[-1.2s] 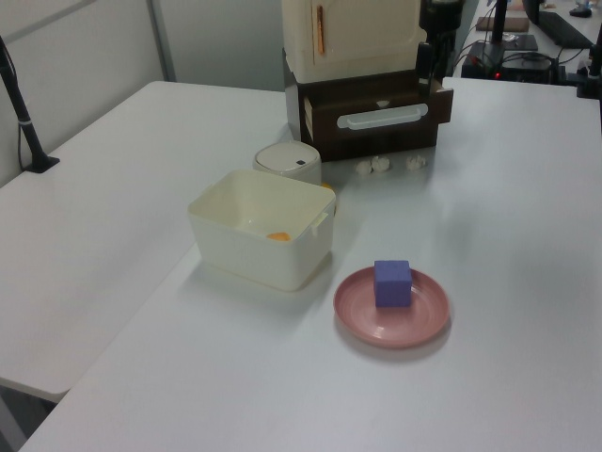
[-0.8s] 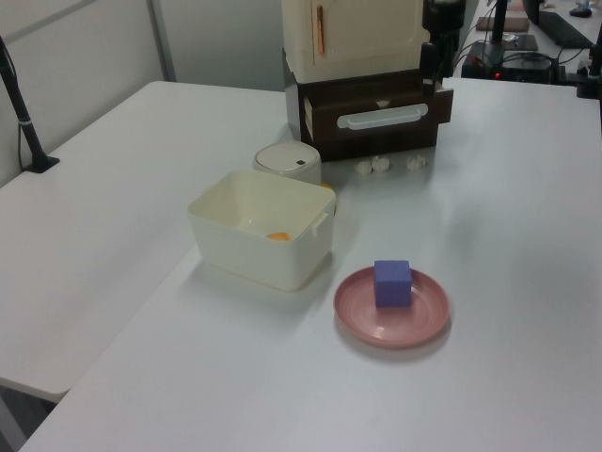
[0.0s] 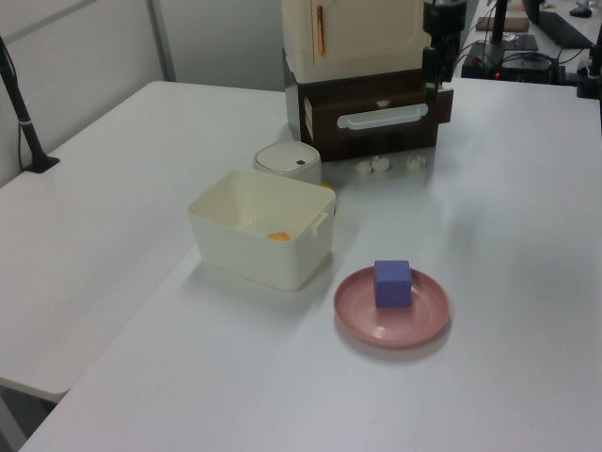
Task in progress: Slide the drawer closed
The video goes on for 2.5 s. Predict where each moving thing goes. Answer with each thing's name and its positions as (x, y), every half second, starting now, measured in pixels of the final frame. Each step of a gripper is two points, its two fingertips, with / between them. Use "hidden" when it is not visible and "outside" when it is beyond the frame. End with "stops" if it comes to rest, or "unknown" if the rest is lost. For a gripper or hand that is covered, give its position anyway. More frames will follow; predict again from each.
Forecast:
dark brown drawer with white handle: (378, 109) (378, 109) (378, 109) (372, 100) stops
gripper: (445, 82)/(432, 97) (430, 112)/(428, 113) (399, 147)/(397, 148) (385, 124)/(382, 124) (388, 118)/(384, 119) (428, 94)/(415, 107)

